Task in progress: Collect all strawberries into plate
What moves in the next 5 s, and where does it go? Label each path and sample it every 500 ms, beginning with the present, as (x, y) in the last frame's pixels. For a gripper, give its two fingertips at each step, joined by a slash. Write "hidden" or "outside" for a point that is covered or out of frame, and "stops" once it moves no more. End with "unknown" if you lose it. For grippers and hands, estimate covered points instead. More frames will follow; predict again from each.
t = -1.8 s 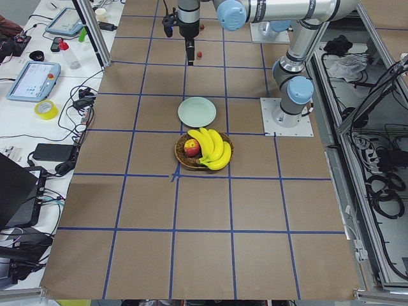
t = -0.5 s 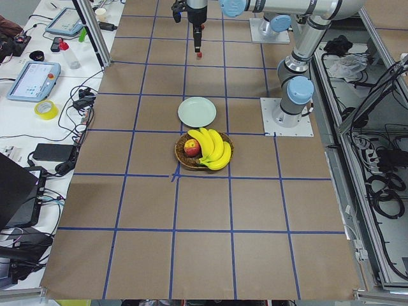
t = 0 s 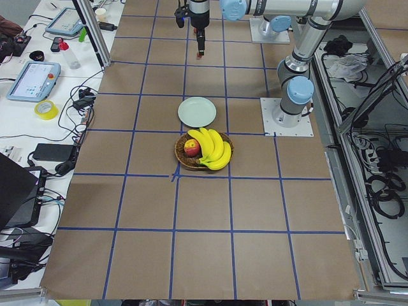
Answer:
red strawberry: (200, 55) (200, 55) (200, 55) (200, 55) (200, 55) (200, 55) (199, 61) (199, 68) (199, 75) (199, 78) (199, 79)
robot's right gripper: outside outside (187, 11)/(189, 2) (189, 38)/(191, 29) (196, 56)/(198, 47) (200, 60)/(201, 53) (199, 60)/(200, 57) (198, 70)/(199, 68) (199, 81)/(201, 78) (199, 81)/(202, 76) (193, 66)/(196, 58)

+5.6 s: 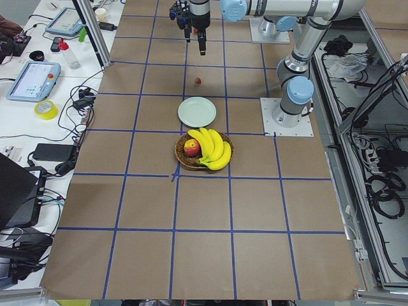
robot's right gripper: (190, 40)/(191, 31) (194, 32)/(193, 25) (196, 34)/(194, 27) (198, 36)/(196, 28) (198, 36)/(197, 31) (195, 34)/(194, 31) (194, 48)/(195, 45) (202, 69)/(203, 67) (205, 76)/(206, 73) (202, 72)/(204, 65) (192, 47)/(194, 38)

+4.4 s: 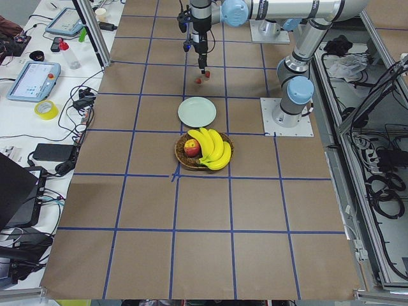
robot's right gripper: (203, 75)/(205, 68) (194, 52)/(196, 44) (191, 33)/(191, 24) (197, 27)/(196, 19) (203, 33)/(202, 25) (204, 32)/(203, 27) (198, 31)/(197, 28) (197, 50)/(198, 47) (199, 68)/(200, 66) (203, 75)/(204, 73) (202, 76)/(204, 72)

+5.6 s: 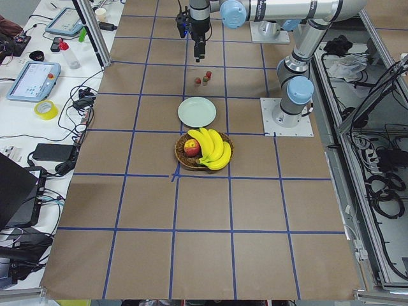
red strawberry: (198, 81) (198, 81) (198, 81) (198, 81) (198, 81) (198, 81) (198, 81) (193, 84) (188, 87) (183, 90) (183, 100)
robot's left gripper: (202, 59)/(201, 46) (196, 65)/(195, 52) (190, 70)/(191, 57) (195, 78)/(197, 66) (195, 83)/(197, 71) (193, 85)/(195, 74) (195, 87)/(197, 77) (197, 86)/(198, 82) (185, 80)/(185, 76) (183, 97)/(184, 93) (190, 114)/(190, 109)
robot's right gripper: (197, 59)/(200, 51) (196, 24)/(198, 15) outside outside outside outside outside outside stops

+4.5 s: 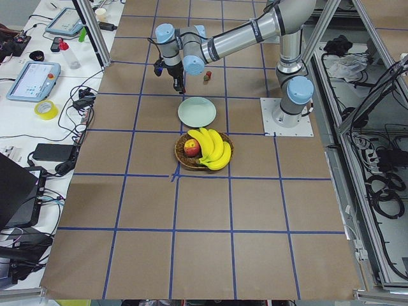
red strawberry: (182, 91) (183, 100) (184, 110) (185, 115) stops
robot's left gripper: (184, 98)/(184, 94) (190, 114)/(190, 110) (190, 118)/(190, 113) (187, 116)/(189, 103) (187, 96)/(188, 83) (193, 77)/(195, 66) (198, 76)/(200, 65) (203, 81)/(205, 70) (205, 82)/(208, 71) stops

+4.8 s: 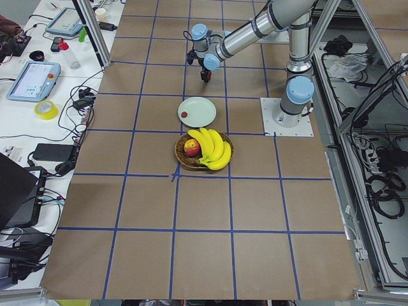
red strawberry: (208, 75) (210, 74) (210, 74) (210, 74) (209, 74) (209, 75) (208, 73) (206, 72) (202, 81) (198, 92) (194, 103)
red strawberry: (206, 78) (208, 78) (215, 79) (222, 79) stops
robot's left gripper: (207, 82)/(209, 74) (204, 79)/(205, 72) (203, 75)/(203, 73) (204, 77)/(205, 71) (207, 80)/(207, 68) (209, 81)/(209, 71) (210, 81)/(210, 73) (208, 77)/(208, 73) (195, 75)/(195, 71) (188, 95)/(189, 90) (195, 108)/(195, 103)

